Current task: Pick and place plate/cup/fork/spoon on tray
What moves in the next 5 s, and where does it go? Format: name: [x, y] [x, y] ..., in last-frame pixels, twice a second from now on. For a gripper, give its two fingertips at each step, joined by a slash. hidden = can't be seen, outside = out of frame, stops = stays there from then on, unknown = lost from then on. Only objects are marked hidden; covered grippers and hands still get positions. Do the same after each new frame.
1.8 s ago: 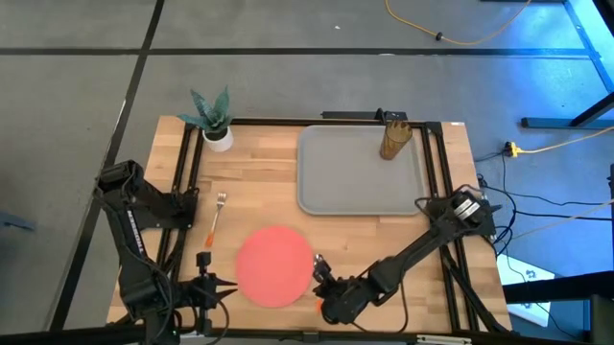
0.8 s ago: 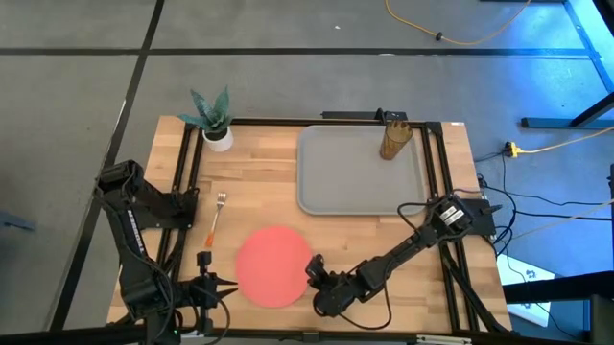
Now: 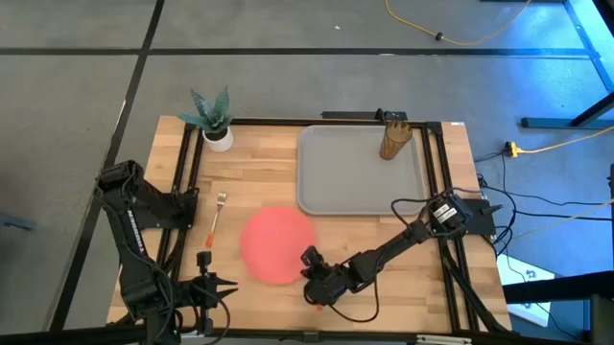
pink plate: [278, 245] [281, 234] [284, 224] [281, 231] [275, 244] [275, 244] [275, 244] [275, 244] [275, 244] [275, 234] [271, 229]
robot's right gripper: [302, 273]/[302, 273] [293, 265]/[293, 265] [295, 246]/[295, 246] [300, 256]/[300, 256] [299, 271]/[298, 270] [304, 282]/[300, 277] [304, 279]/[300, 274] [301, 275]/[298, 270] [299, 270]/[296, 265] [293, 260]/[293, 259] [286, 254]/[286, 253]

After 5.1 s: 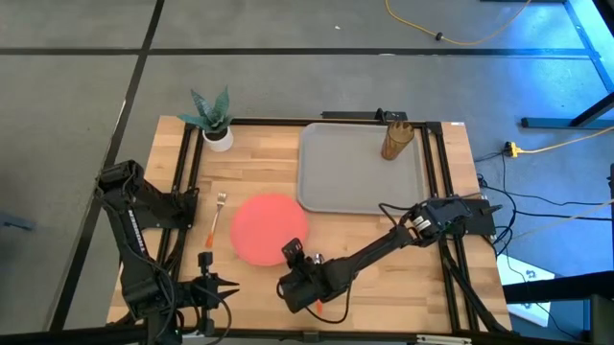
pink plate: [270, 229] [294, 198] [323, 182] [341, 175] [353, 169] stops
robot's left gripper: [240, 285]/[240, 289] [240, 285]/[240, 289] [240, 285]/[240, 288] [243, 281]/[243, 284] [251, 272]/[252, 275] [253, 269]/[254, 273] [250, 275]/[250, 278] [250, 275]/[250, 278] [248, 275]/[248, 278] [249, 268]/[250, 272] [249, 268]/[250, 271]
robot's right gripper: [286, 253]/[286, 252] [311, 225]/[311, 224] [329, 208]/[329, 208] [346, 198]/[346, 198] [351, 195]/[351, 195] [349, 198]/[350, 196] [345, 199]/[345, 196] [348, 199]/[348, 196] [333, 212]/[334, 209] [312, 204]/[312, 201] [309, 177]/[309, 176]

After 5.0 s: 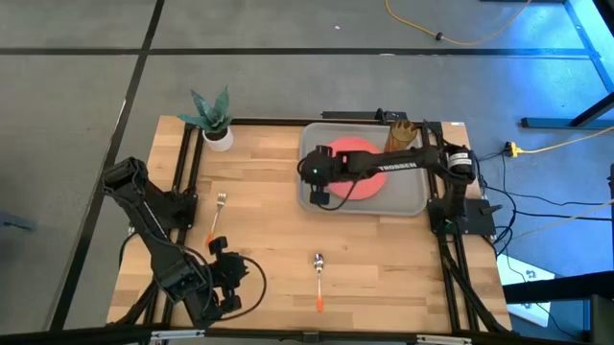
robot's left gripper: [249, 268]/[250, 271] [256, 248]/[257, 251] [256, 245]/[257, 248] [255, 246]/[256, 249] [244, 247]/[245, 249] [235, 249]/[238, 253] [226, 235]/[230, 237] [213, 219]/[217, 221] [218, 215]/[222, 217] [212, 215]/[215, 217] [213, 215]/[216, 217]
robot's right gripper: [309, 177]/[309, 176] [311, 178]/[311, 178] [322, 174]/[322, 173] [320, 179]/[320, 179] [310, 217]/[310, 217] [319, 245]/[319, 245] [328, 257]/[328, 256] [332, 265]/[332, 264] stops

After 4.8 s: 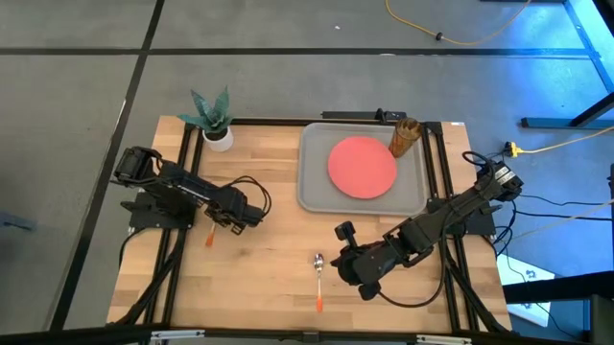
fork with orange handle: [216, 219] [221, 220] [227, 220] [248, 213] [277, 196] [294, 185] [303, 180] [313, 175] [312, 171] stops
robot's left gripper: [214, 214]/[217, 216] [215, 216]/[217, 218] [222, 216]/[222, 216] [252, 210]/[252, 210] [277, 185]/[277, 185] [315, 166]/[315, 166] [315, 161]/[315, 161] [319, 166]/[319, 166] [315, 164]/[315, 164] stops
robot's right gripper: [332, 264]/[332, 264] [332, 264]/[332, 263] [340, 270]/[340, 269] [358, 263]/[358, 263] [361, 254]/[361, 254] [365, 248]/[365, 247] stops

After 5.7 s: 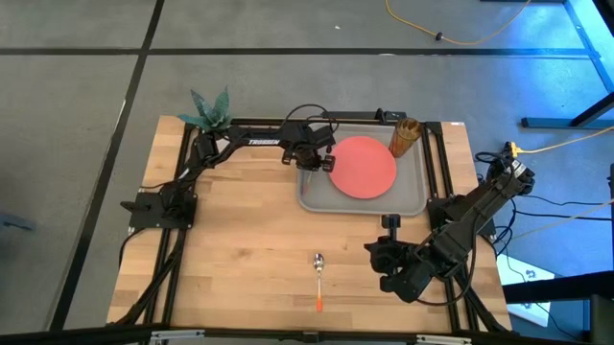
robot's left gripper: [313, 170]/[315, 170] [313, 169]/[315, 169] [315, 159]/[317, 160] [317, 183]/[318, 185] [295, 204]/[296, 207] [260, 202]/[262, 204] [250, 217]/[251, 219] stops
robot's right gripper: [365, 246]/[365, 246] [365, 246]/[365, 246] [365, 246]/[365, 246] [356, 231]/[356, 230] [332, 200]/[332, 199] [323, 185]/[321, 180] [313, 178]/[311, 174] [309, 187]/[306, 183] [307, 189]/[304, 185] stops

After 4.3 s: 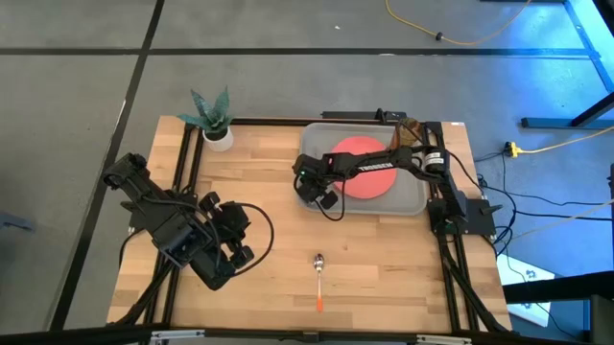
pink plate: [362, 167] [368, 171] [374, 176] [380, 180] stops
robot's right gripper: [305, 191]/[303, 188] [303, 188]/[303, 187] [300, 188]/[300, 188] [296, 193]/[295, 191] [296, 194]/[294, 192] [297, 192]/[296, 191] [297, 192]/[295, 190] [298, 192]/[298, 191] [300, 193]/[297, 190] [304, 187]/[303, 185] [323, 174]/[323, 174]

